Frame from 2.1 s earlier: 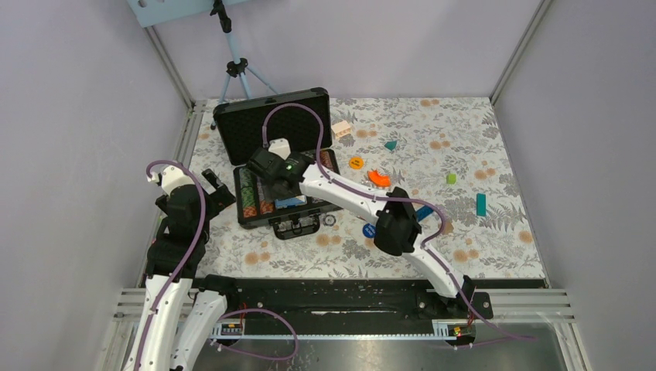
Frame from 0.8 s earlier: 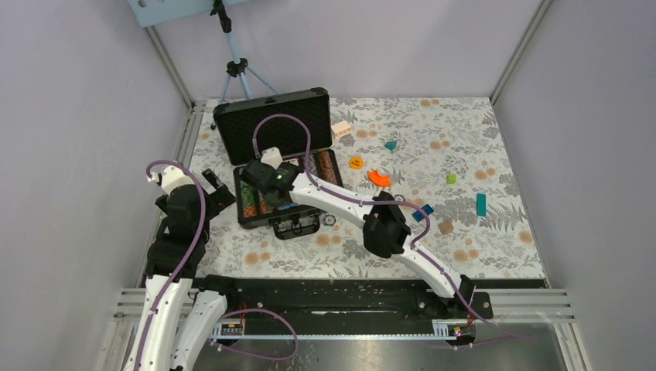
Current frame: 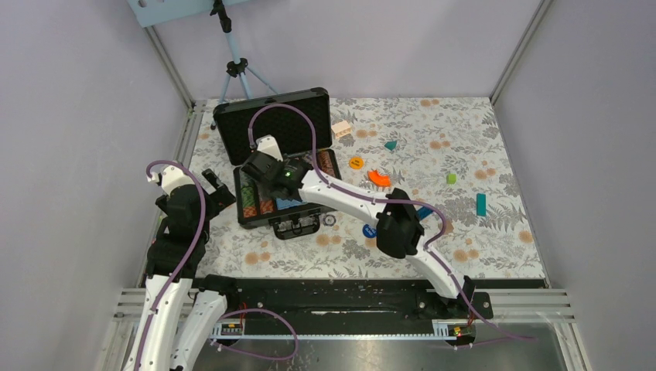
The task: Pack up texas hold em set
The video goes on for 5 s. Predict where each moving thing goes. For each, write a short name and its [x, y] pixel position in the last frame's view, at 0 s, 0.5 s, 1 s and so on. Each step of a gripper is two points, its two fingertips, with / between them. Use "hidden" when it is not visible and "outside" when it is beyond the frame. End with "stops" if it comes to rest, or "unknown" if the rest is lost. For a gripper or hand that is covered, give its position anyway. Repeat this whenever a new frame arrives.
robot's left gripper: [194, 203]/[224, 185] [194, 203]/[224, 185] [194, 203]/[224, 185] [195, 203]/[224, 185] [195, 202]/[225, 185] [209, 201]/[238, 186] [216, 201]/[246, 189] stops
robot's right gripper: [270, 189]/[286, 183] [281, 176]/[293, 173] [286, 187]/[296, 185] [280, 187]/[299, 183] [293, 163]/[317, 156] [374, 181]/[401, 180] [375, 200]/[404, 200] [358, 189]/[385, 191] [355, 187]/[380, 191] stops

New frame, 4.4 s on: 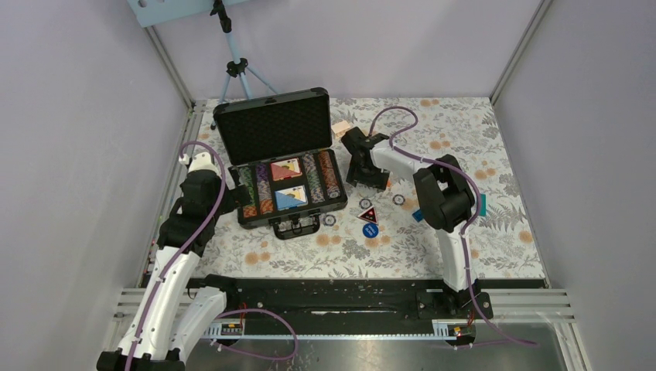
clear round dealer button: [364, 190] [367, 191] [369, 192] [342, 185] [314, 178] [295, 174] [292, 172] stops
robot's right gripper: [357, 185]/[378, 190] [359, 187]/[377, 191] [363, 188]/[381, 191] [352, 164]/[371, 168] [298, 168]/[318, 166] [285, 171]/[304, 169] [279, 170]/[297, 167] [276, 168]/[294, 165] [270, 167]/[295, 163] [331, 151]/[358, 152] [368, 207]/[395, 211]

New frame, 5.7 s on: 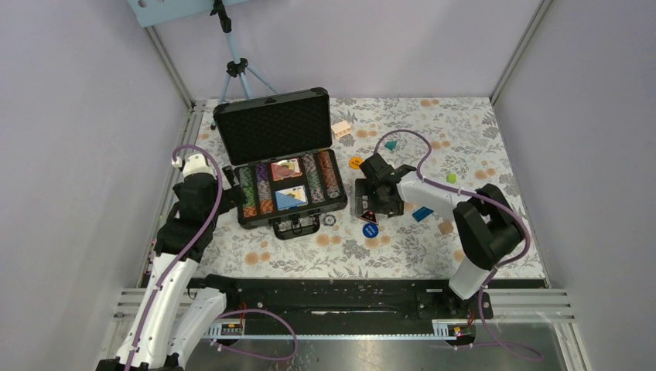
black and red triangular button: [369, 215] [369, 215] [369, 215] [369, 215] [368, 215] [368, 215] [367, 215] [371, 213] [372, 208] [337, 186] [297, 194]
robot's right gripper: [360, 214]/[387, 215] [353, 215]/[379, 214] [354, 220]/[378, 218] [354, 219]/[378, 218] [353, 217]/[375, 216] [353, 215]/[376, 216] [355, 214]/[374, 215] [356, 214]/[374, 215] [364, 205]/[383, 205] [322, 183]/[342, 180] [288, 196]/[307, 190]

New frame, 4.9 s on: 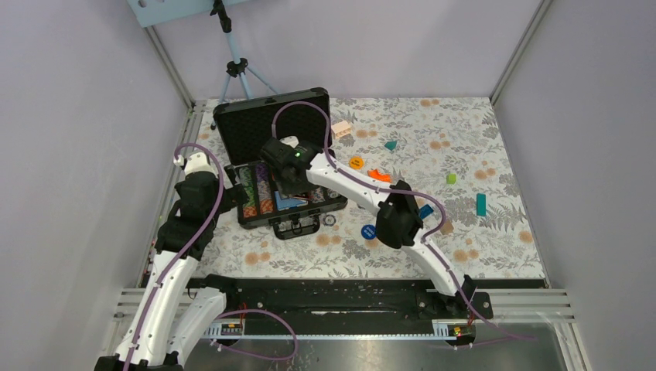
robot's right gripper: [290, 196]/[308, 190] [279, 197]/[298, 191] [275, 195]/[300, 186] [349, 186]/[378, 184] [367, 240]/[394, 239] [358, 233]/[383, 232] [359, 232]/[380, 231] [361, 231]/[378, 231] [365, 232]/[379, 231] [365, 218]/[380, 217] [368, 227]/[391, 226]

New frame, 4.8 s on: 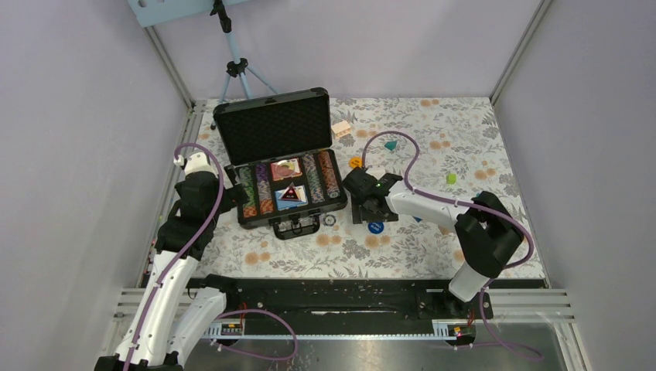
blue round blind button: [375, 226] [375, 226] [375, 226] [377, 227] [378, 227] [340, 237] [273, 254] stops
robot's left gripper: [209, 198]/[241, 187] [209, 198]/[241, 187] [209, 198]/[241, 187] [209, 198]/[241, 187] [209, 198]/[241, 187] [209, 198]/[241, 187] [209, 198]/[241, 187] [209, 198]/[241, 187] [209, 198]/[241, 187] [192, 195]/[224, 180] [188, 196]/[220, 180]
robot's right gripper: [363, 221]/[387, 219] [363, 224]/[385, 225] [366, 224]/[385, 225] [370, 224]/[385, 225] [371, 224]/[385, 224] [372, 217]/[385, 217] [358, 217]/[377, 215] [334, 228]/[358, 224] [331, 225]/[356, 221] [267, 245]/[294, 240] [261, 249]/[288, 243]

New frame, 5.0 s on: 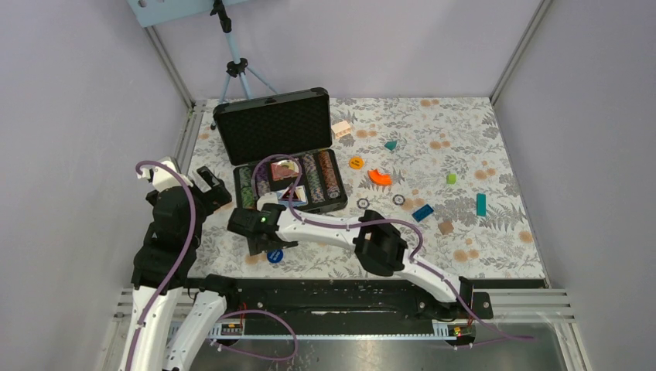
blue round blind button: [275, 255] [275, 255] [278, 255] [294, 251] [323, 244] [336, 241] stops
robot's right gripper: [263, 250]/[289, 244] [266, 260]/[290, 252] [271, 255]/[293, 249] [283, 250]/[300, 246] [320, 249]/[336, 247] [327, 241]/[347, 239] [328, 240]/[348, 239] [330, 240]/[349, 239] [333, 240]/[348, 239] stops

